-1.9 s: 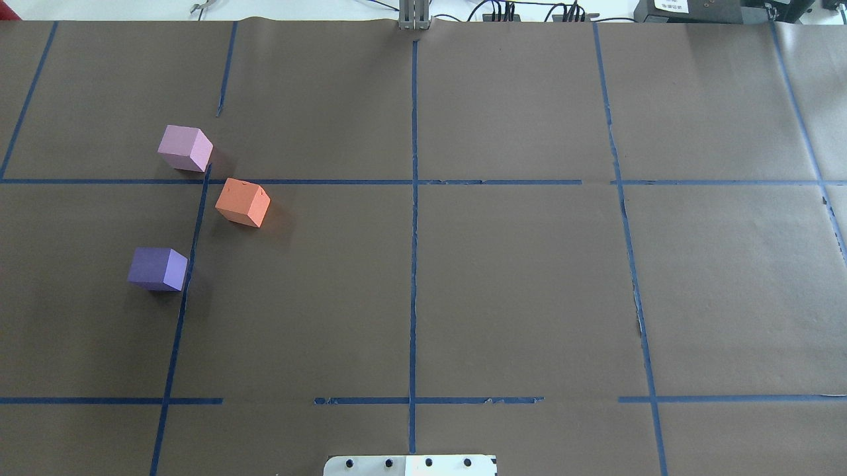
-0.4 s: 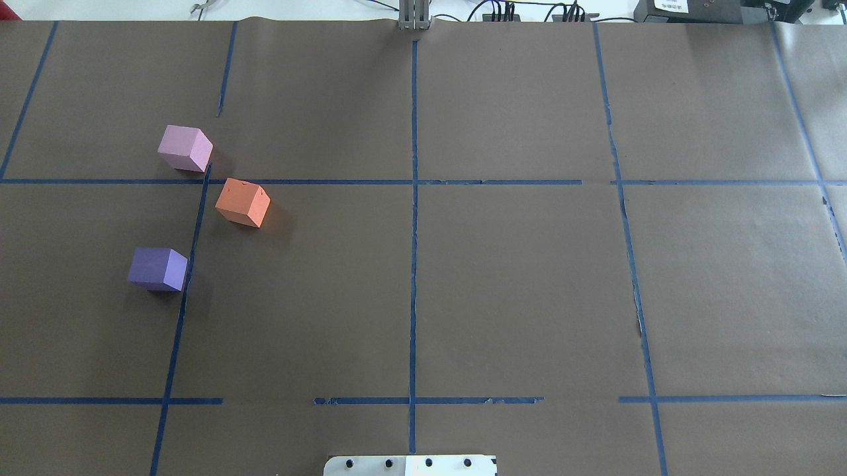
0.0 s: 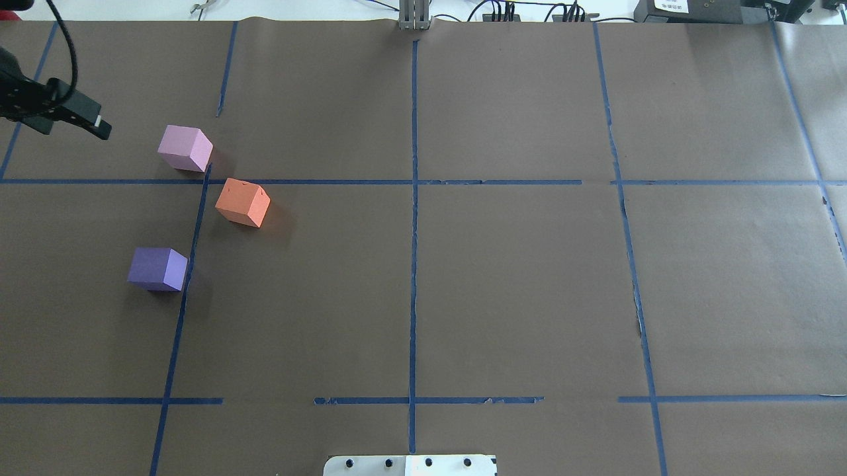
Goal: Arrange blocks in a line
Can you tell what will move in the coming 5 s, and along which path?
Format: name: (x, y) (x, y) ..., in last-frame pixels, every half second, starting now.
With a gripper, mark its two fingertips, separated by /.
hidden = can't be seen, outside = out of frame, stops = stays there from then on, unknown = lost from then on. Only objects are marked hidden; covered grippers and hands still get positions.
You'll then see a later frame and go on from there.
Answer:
robot's left gripper: (44, 125)/(99, 132) (128, 141)/(180, 153) (169, 173)/(217, 188) (187, 182)/(232, 196) (197, 187)/(241, 198) (208, 190)/(252, 198) (218, 201)/(261, 209) (220, 205)/(263, 213) (221, 204)/(263, 212) (222, 202)/(264, 210) (229, 197)/(256, 201)

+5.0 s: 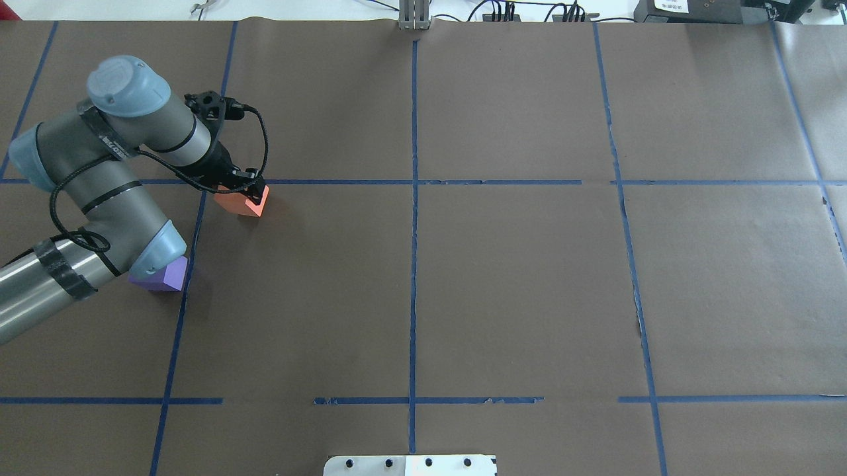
orange block: (241, 194) (214, 160) (168, 149) (150, 169) (139, 185) (149, 191) (159, 197) (165, 202) (169, 205) stops
robot's left gripper: (229, 197)/(256, 201) (204, 162)/(234, 165) (156, 149)/(189, 154) (125, 179)/(158, 183) (122, 187)/(153, 189) (133, 190)/(162, 190) (148, 202)/(177, 203) (148, 206)/(178, 207) (137, 204)/(182, 205) (137, 192)/(183, 193) (73, 135)/(122, 140)

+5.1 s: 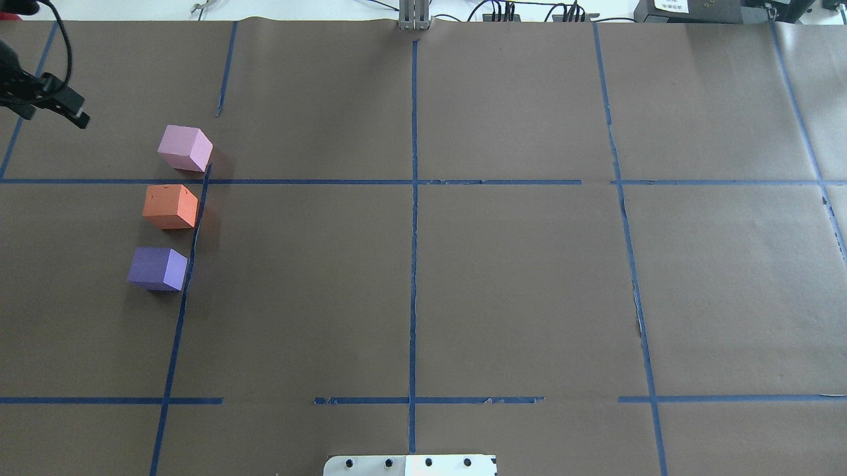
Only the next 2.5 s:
robot's left gripper: (29, 114)/(80, 124) outside outside outside outside outside

